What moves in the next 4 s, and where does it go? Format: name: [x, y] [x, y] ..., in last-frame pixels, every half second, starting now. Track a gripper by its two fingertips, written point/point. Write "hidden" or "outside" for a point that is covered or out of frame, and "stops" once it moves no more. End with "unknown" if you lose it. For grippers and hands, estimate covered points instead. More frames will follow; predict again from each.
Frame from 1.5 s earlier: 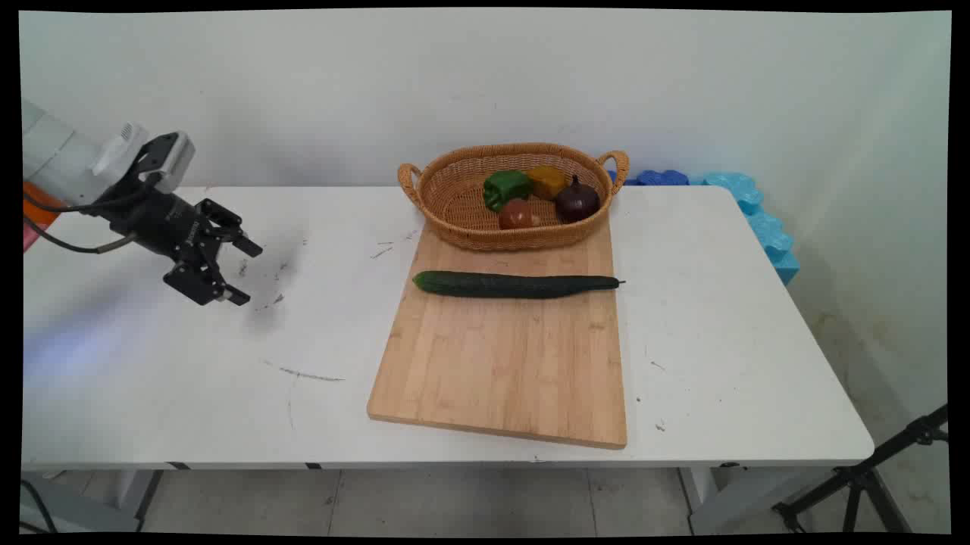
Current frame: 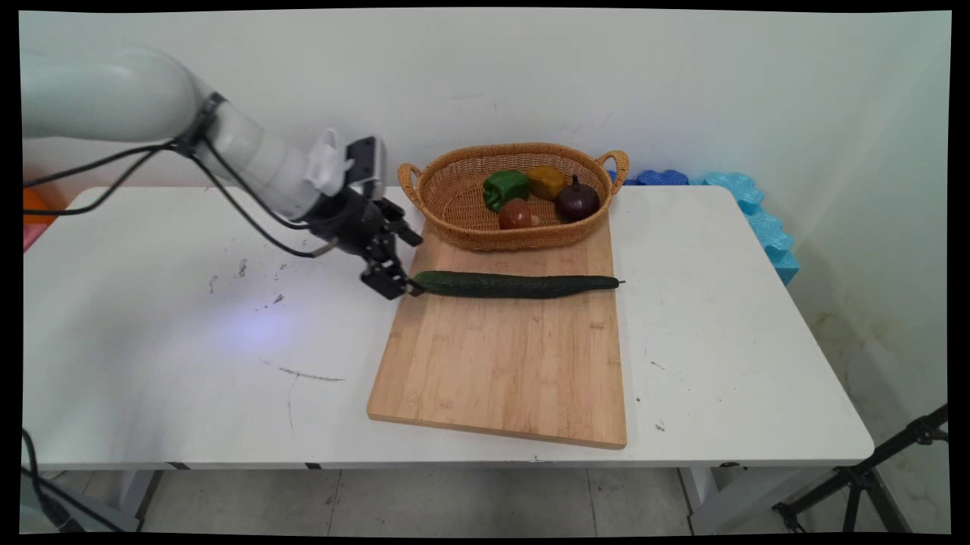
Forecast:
green cucumber: [514, 285] [514, 285] [514, 285] [515, 287] [514, 281] [512, 246] [508, 192] [502, 178] [506, 186]
robot gripper: [420, 241]/[420, 292] [457, 251]/[460, 301] [473, 262]/[476, 303] [479, 278]/[477, 297] [478, 272]/[476, 290] [475, 241]/[472, 258] [471, 194]/[467, 207] [475, 181]/[469, 193] [487, 188]/[483, 203]

